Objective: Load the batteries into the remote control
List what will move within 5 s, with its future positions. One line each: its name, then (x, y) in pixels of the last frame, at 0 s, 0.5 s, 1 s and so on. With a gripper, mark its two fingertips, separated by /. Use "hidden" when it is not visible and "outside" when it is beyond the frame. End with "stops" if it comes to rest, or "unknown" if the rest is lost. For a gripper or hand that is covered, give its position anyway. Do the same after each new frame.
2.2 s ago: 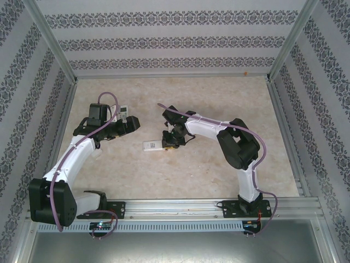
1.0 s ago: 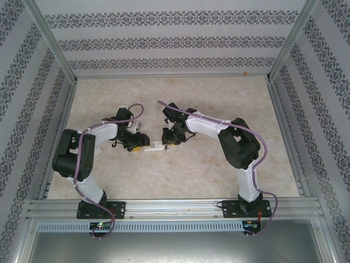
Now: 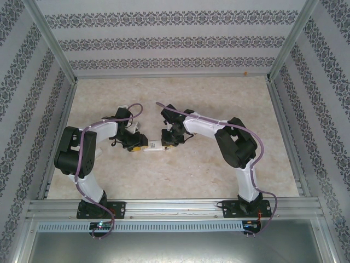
robot's left gripper: (141, 149)/(148, 146) (141, 149)/(147, 146) (141, 149)/(147, 146) (142, 149)/(148, 146) (141, 148)/(149, 145) (138, 131)/(150, 129) (138, 130)/(151, 127) (138, 131)/(151, 128) (138, 131)/(151, 128) (140, 131)/(152, 128) (141, 133)/(153, 130)
robot's right gripper: (165, 145)/(168, 146) (164, 145)/(168, 145) (166, 147)/(168, 147) (165, 146)/(167, 146) (166, 138)/(171, 138) (201, 118)/(208, 121) (196, 126)/(201, 128) (198, 131)/(200, 131) (191, 131)/(192, 131) (191, 159)/(190, 157) (188, 158)/(186, 152)

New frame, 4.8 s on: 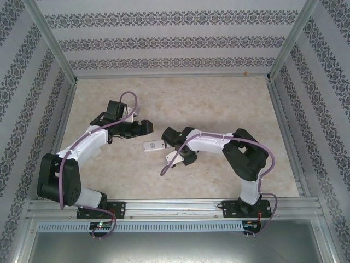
small battery: hidden (189, 157) (189, 157) (189, 157) (182, 152) (172, 145) (168, 143) (168, 144) stops
robot's left gripper: (141, 132)/(153, 130) (141, 135)/(153, 133) (141, 136)/(153, 134) (141, 136)/(153, 134) (141, 138)/(153, 135) (137, 139)/(150, 135) (137, 140)/(150, 135) (137, 142)/(150, 136) (140, 144)/(150, 140) (142, 147)/(150, 143) (143, 146)/(150, 143)
robot's right gripper: (190, 159)/(188, 155) (176, 140)/(182, 136) (189, 152)/(194, 156) (190, 154)/(193, 157) (181, 138)/(182, 139) (168, 138)/(170, 138) (167, 139)/(168, 139) (166, 141)/(171, 141) (169, 138)/(172, 138) (168, 140)/(170, 140) (167, 144)/(167, 144)

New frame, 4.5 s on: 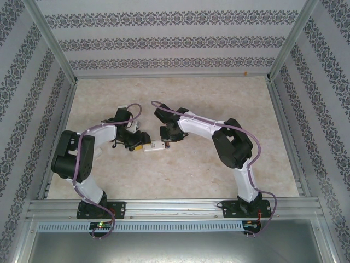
white battery cover: (97, 153) (97, 153) (97, 153) (97, 153) (97, 153) (97, 153) (98, 152) (108, 140) (147, 96) (163, 82) (165, 96)
robot's left gripper: (142, 147)/(150, 143) (143, 146)/(150, 143) (143, 146)/(150, 142) (141, 144)/(150, 140) (115, 133)/(128, 127) (100, 148)/(109, 143) (98, 150)/(106, 146) (107, 142)/(108, 142) (148, 86)/(148, 86) (165, 73)/(165, 73) (169, 75)/(169, 74)
robot's right gripper: (168, 140)/(170, 140) (167, 144)/(167, 144) (169, 145)/(170, 145) (168, 146)/(169, 146) (170, 127)/(176, 128) (175, 128)/(183, 130) (178, 126)/(186, 128) (175, 122)/(185, 124) (162, 93)/(171, 88) (164, 89)/(165, 79) (165, 86)/(166, 75)

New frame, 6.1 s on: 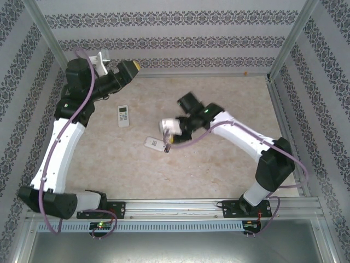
white battery cover: (166, 140) (172, 146) (179, 151) (185, 156) hidden hidden (175, 124) (170, 125) (170, 127) hidden hidden
robot's left gripper: (129, 76)/(138, 67) (119, 94)/(135, 91) (118, 96)/(136, 94) (126, 102)/(143, 103) (127, 111)/(145, 112) (122, 114)/(134, 106) (156, 114)/(163, 110) (168, 125)/(172, 123) (167, 124)/(168, 124) (174, 120)/(175, 121) (179, 123)/(180, 125)
robot's right gripper: (171, 139)/(170, 132) (189, 164)/(184, 156) (181, 160)/(180, 148) (172, 157)/(187, 148) (180, 163)/(190, 154) (184, 151)/(191, 146) (173, 129)/(179, 119) (169, 130)/(174, 120) (169, 133)/(178, 118) (210, 109)/(223, 112) (217, 115)/(232, 122)

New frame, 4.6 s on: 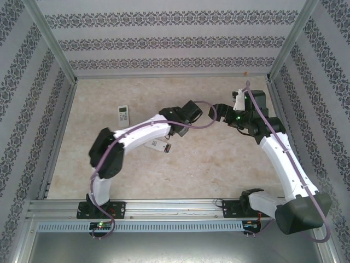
robot's left gripper: (177, 121)/(178, 122) (180, 124)/(181, 125) (182, 122)/(188, 130) (140, 107)/(153, 105) (140, 117)/(152, 111) (140, 119)/(152, 113) (140, 121)/(153, 114) (135, 118)/(147, 111) (129, 120)/(142, 112) (129, 123)/(142, 114) (129, 124)/(142, 115)
robot's right gripper: (210, 112)/(224, 117) (218, 116)/(233, 122) (221, 115)/(237, 121) (198, 119)/(216, 111) (179, 123)/(193, 115) (181, 129)/(191, 121) (183, 127)/(189, 122) (173, 138)/(178, 131) (167, 146)/(171, 139) (167, 151)/(171, 142) (166, 155)/(171, 145)

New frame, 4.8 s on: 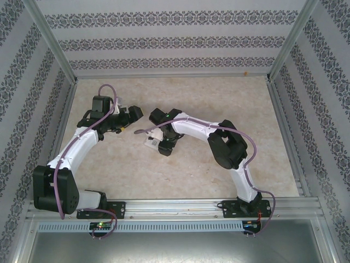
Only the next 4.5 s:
white battery cover: hidden hidden (167, 150) (167, 150) hidden hidden hidden (168, 150) hidden (173, 146)
robot's left gripper: (129, 123)/(142, 114) (129, 124)/(142, 115) (130, 126)/(143, 120) (134, 138)/(145, 134) (137, 139)/(147, 135) (141, 140)/(150, 136) (145, 140)/(153, 137) (147, 143)/(151, 141) (149, 146)/(153, 144) (150, 146)/(153, 144)
robot's right gripper: (166, 153)/(170, 144) (166, 156)/(171, 145) (168, 142)/(180, 139) (167, 150)/(176, 149) (165, 154)/(174, 153) (163, 154)/(175, 153) (168, 150)/(176, 150) (168, 151)/(175, 151) (171, 158)/(179, 158) (176, 145)/(184, 146)

